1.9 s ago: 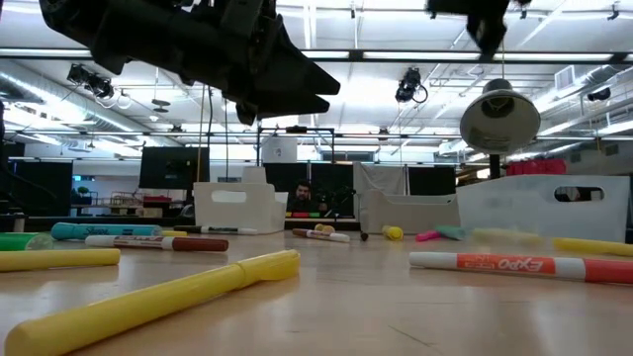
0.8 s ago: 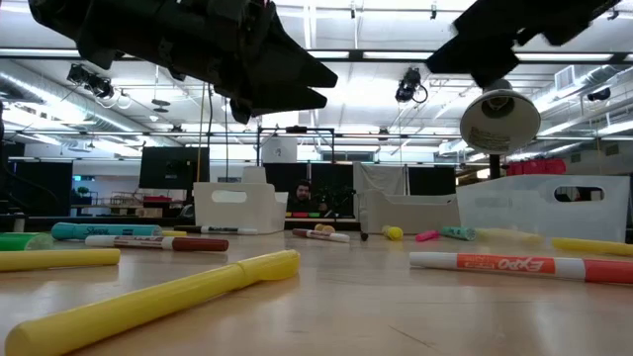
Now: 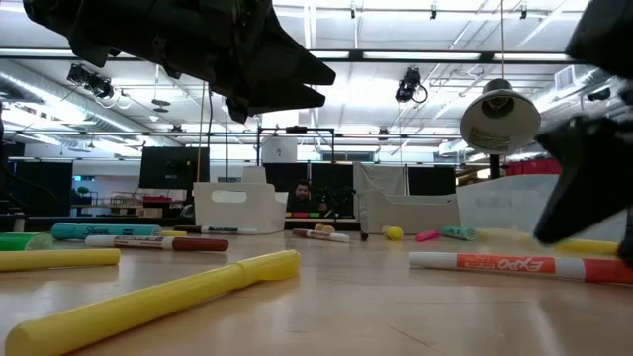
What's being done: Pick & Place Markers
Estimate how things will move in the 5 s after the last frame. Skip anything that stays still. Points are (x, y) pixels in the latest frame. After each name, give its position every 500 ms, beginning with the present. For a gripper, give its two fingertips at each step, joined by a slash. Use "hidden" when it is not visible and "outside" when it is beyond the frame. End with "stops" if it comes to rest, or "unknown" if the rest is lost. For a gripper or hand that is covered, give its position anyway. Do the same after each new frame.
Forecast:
orange Expo marker: (529, 266) (526, 268) (469, 216) (435, 202) (425, 187) (419, 180) (270, 132) (237, 167) hidden hidden hidden
robot's left gripper: (325, 99)/(334, 78) (325, 66)/(328, 42) (394, 83)/(395, 64) (410, 181)/(411, 190) (404, 191)/(404, 196) (380, 199)/(380, 200) (251, 133)/(253, 134) (227, 166)/(231, 167) (240, 199)/(244, 200) (245, 205)/(255, 205) (278, 127)/(288, 124)
robot's right gripper: (625, 270)/(543, 247) (596, 325)/(579, 316) (492, 224)/(490, 224) (461, 207)/(459, 208) (452, 194)/(450, 195) (446, 172)/(442, 179) (428, 156)/(430, 169) (423, 150)/(426, 163) (423, 149)/(426, 163) (423, 150)/(426, 163) (441, 128)/(442, 141)

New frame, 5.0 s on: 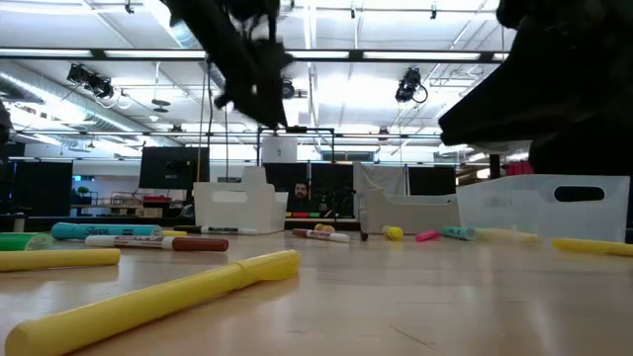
yellow highlighter with clip cap: (158, 300) (158, 300) (158, 300) (158, 300) (172, 294) (200, 284) (235, 273) (236, 271) (251, 273) (377, 165) (415, 47)
robot's left gripper: (278, 127)/(288, 124) (255, 64)/(261, 54) (113, 148)/(79, 131) (245, 241)/(248, 233) (280, 264)/(289, 272) (297, 267)/(300, 275) (370, 185)/(375, 181) (260, 237)/(226, 228) (245, 315)/(236, 325) (390, 173)/(393, 172) (441, 12)/(443, 4)
robot's right gripper: (441, 128)/(442, 141) outside outside outside outside outside outside outside outside (520, 144)/(505, 155) (449, 35)/(448, 67)

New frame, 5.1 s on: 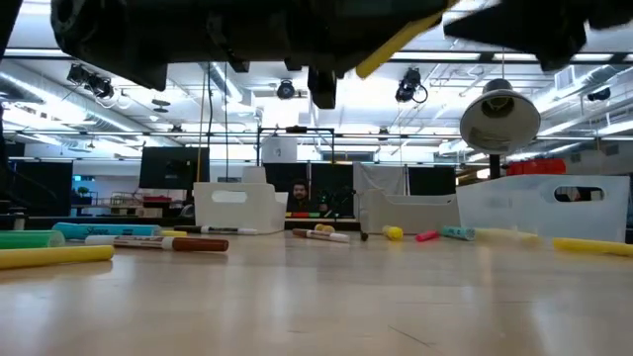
yellow highlighter with clip cap: (417, 25) (425, 13) (471, 17) (504, 102) (536, 188) (541, 213) (538, 223) (535, 233) (532, 236) stops
translucent plastic bin: (543, 210) (543, 210) (543, 210) (543, 210) (543, 210) (543, 210) (543, 210) (543, 210) (538, 210) (531, 210) (530, 210)
mint green highlighter: (457, 232) (457, 232) (457, 232) (457, 232) (457, 232) (457, 232) (457, 232) (457, 232) (447, 232) (436, 231) (433, 230)
robot's left gripper: (441, 2)/outside outside (423, 113)/(439, 84) (421, 119)/(437, 93) (421, 120)/(437, 94) (419, 128)/(434, 104) (320, 108)/(332, 96) (242, 120)/(254, 116) (237, 146)/(245, 140) (220, 84)/(210, 71) (129, 137)/(110, 132)
robot's right gripper: outside/(445, 31) outside outside (523, 134)/(526, 135) (511, 184)/(514, 186) (514, 204)/(518, 205) (502, 201)/(509, 203) (482, 193)/(496, 197) (432, 138)/(439, 152) (406, 38)/(402, 62) (390, 30)/(388, 63)

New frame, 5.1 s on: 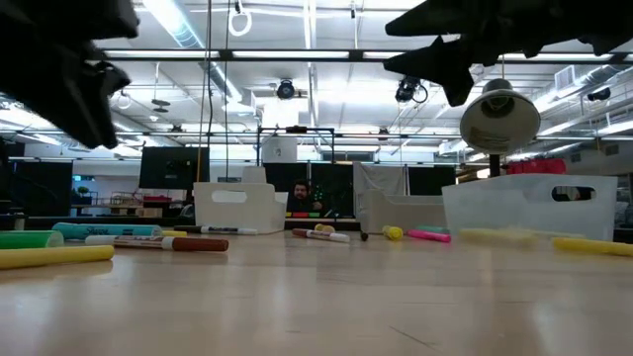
blue Sharpie highlighter: (106, 231) (106, 231) (106, 233) (165, 138) (222, 113) (222, 113) (222, 115) (294, 127) (393, 137) (415, 178) (414, 188)
brown Crayola marker: (157, 242) (157, 242) (157, 242) (146, 245) stops
robot's left gripper: (113, 145)/(95, 144) (90, 224)/(70, 233) (61, 247)/(53, 249) (165, 139)/(160, 136) (205, 126)/(202, 122) (206, 126)/(202, 122) (206, 126)/(202, 121) (226, 89)/(214, 70) (227, 92)/(219, 77) stops
robot's right gripper: (388, 32)/(385, 65) (385, 30)/(383, 63) (386, 34)/(383, 65) (372, 54)/(366, 84) (290, 71)/(294, 91) (268, 81)/(273, 101) (271, 95)/(272, 99) (331, 112)/(332, 115) (416, 96)/(418, 98) (408, 166)/(411, 167) (414, 191)/(419, 192)

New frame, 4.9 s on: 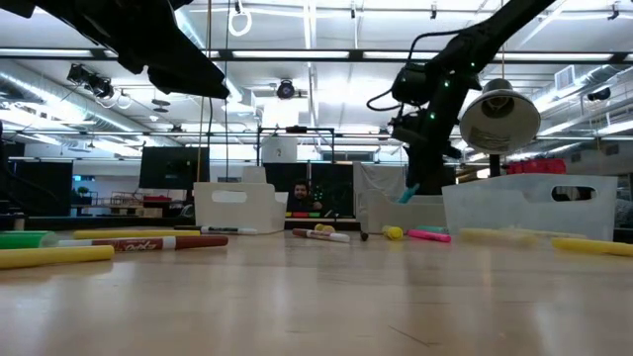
green highlighter: (13, 240) (13, 240) (13, 240) (13, 240) (13, 240) (13, 240) (4, 242) (18, 229) (61, 193) (193, 119) (300, 48)
brown Crayola marker: (142, 243) (142, 243) (142, 243) (142, 243) (142, 243) (142, 243) (138, 243) (146, 243) (168, 242) (181, 241) (187, 241)
robot's left gripper: (228, 93)/(222, 78) (229, 92)/(223, 77) (231, 88)/(225, 72) (216, 98)/(207, 82) (129, 139)/(105, 120) outside outside outside outside (249, 126)/(248, 123) (296, 63)/(296, 57)
robot's right gripper: (410, 186)/(414, 186) (405, 177)/(417, 179) (353, 58)/(358, 67) (362, 12)/(355, 26) (465, 138)/(455, 148) (442, 149)/(434, 174) (431, 146)/(424, 169) (431, 147)/(424, 169) (409, 121)/(405, 146) (384, 98)/(382, 120) (374, 31)/(372, 60)

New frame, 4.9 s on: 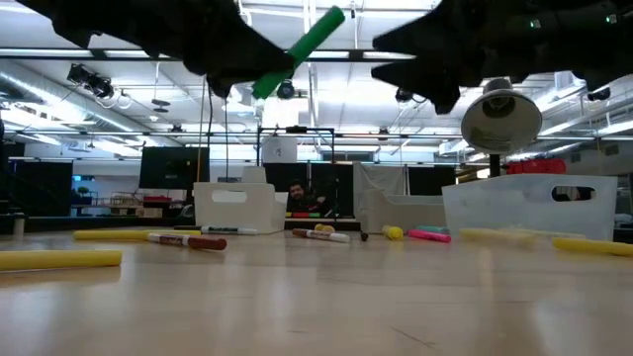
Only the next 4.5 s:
green highlighter: (299, 52) (305, 32) (305, 30) (312, 49) (354, 97) (389, 171) (400, 196) hidden hidden hidden
robot's left gripper: (294, 69)/(294, 64) (299, 50)/(299, 43) (300, 48)/(300, 40) (300, 50)/(300, 39) (299, 77)/(302, 51) (295, 86)/(298, 62) (294, 90)/(296, 67) (293, 90)/(296, 67) (261, 52)/(261, 25) (191, 105)/(169, 88)
robot's right gripper: (374, 46)/(372, 73) outside/(359, 11) outside/(329, 6) outside (365, 63)/(367, 64) (380, 156)/(382, 155) (391, 194)/(395, 190) (381, 155)/(389, 152) (356, 56)/(357, 72) (393, 102)/(388, 118)

